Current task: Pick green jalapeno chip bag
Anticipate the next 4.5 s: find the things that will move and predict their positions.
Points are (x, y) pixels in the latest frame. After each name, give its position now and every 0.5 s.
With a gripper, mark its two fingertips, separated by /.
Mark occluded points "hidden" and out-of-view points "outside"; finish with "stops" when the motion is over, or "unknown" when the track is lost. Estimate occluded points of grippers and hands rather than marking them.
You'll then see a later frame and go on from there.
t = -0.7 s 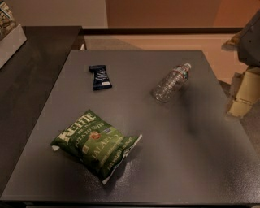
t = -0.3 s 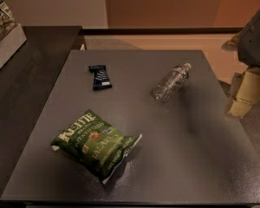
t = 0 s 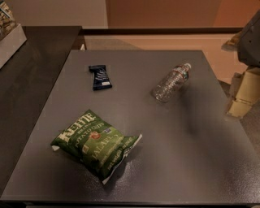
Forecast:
green jalapeno chip bag: (95, 145) (95, 145) (95, 145) (95, 145) (95, 145) (95, 145) (95, 145) (95, 143) (94, 140) (93, 137)
robot gripper: (232, 117)/(223, 47) (197, 126)/(196, 54) (162, 135)/(170, 65) (131, 144)/(142, 79) (106, 155)/(119, 94) (89, 166)/(103, 108) (83, 170)/(98, 116) (84, 168)/(96, 123) (89, 156)/(95, 132) (91, 146)/(94, 138)

